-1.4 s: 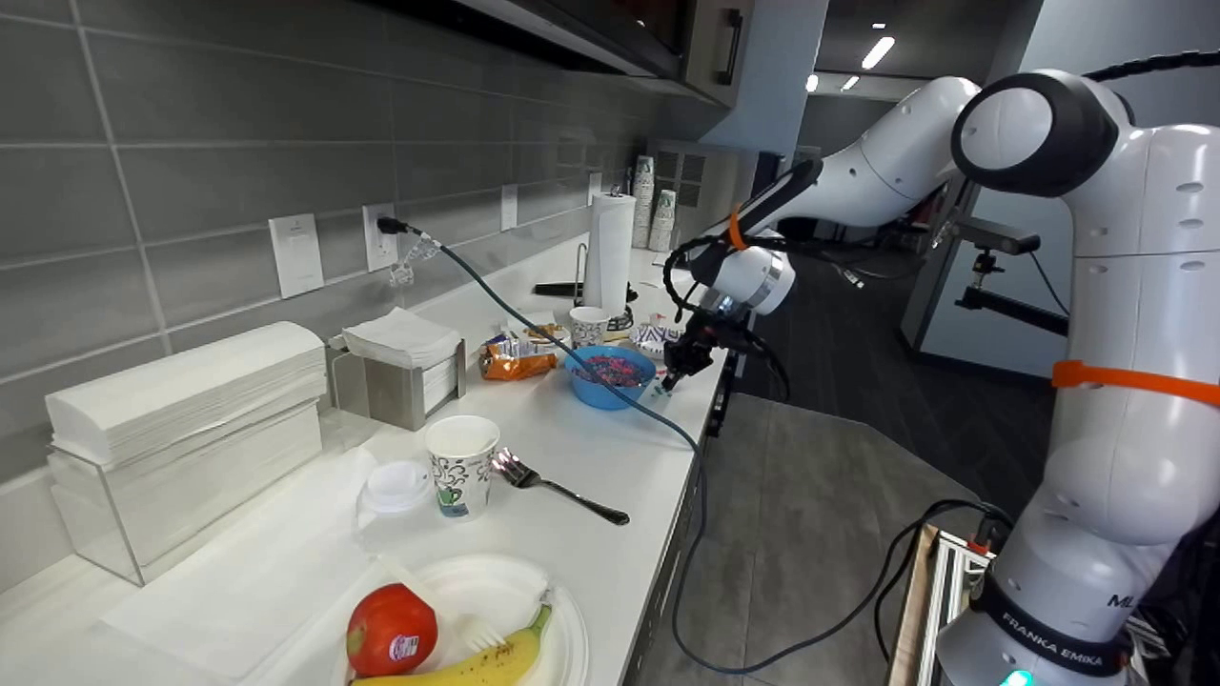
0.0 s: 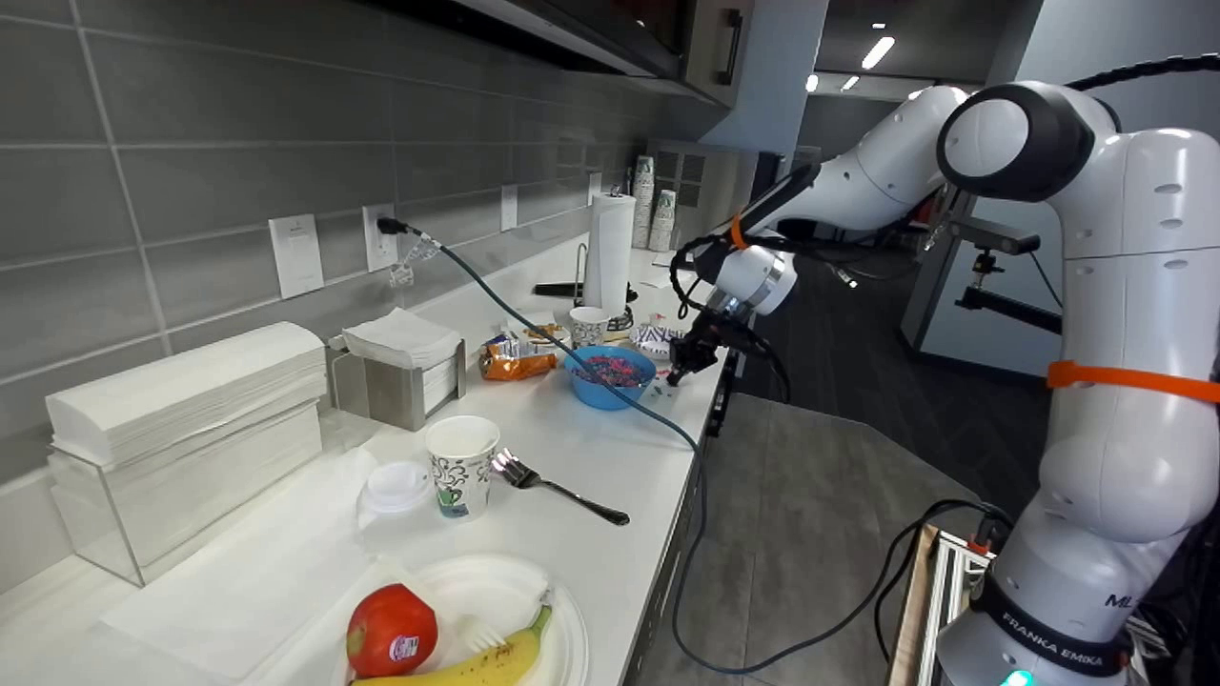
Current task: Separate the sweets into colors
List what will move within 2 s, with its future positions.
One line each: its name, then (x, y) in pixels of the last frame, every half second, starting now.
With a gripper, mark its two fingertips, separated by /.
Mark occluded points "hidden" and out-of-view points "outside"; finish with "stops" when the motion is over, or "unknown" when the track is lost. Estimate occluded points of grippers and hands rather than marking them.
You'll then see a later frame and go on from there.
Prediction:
small sweet: (669, 387) (669, 368) (672, 360) (675, 354) (677, 351)
gripper: (671, 383)/(671, 383) (666, 368)/(666, 368) (667, 357)/(666, 357) (665, 360)/(665, 360) (688, 329)/(678, 330)

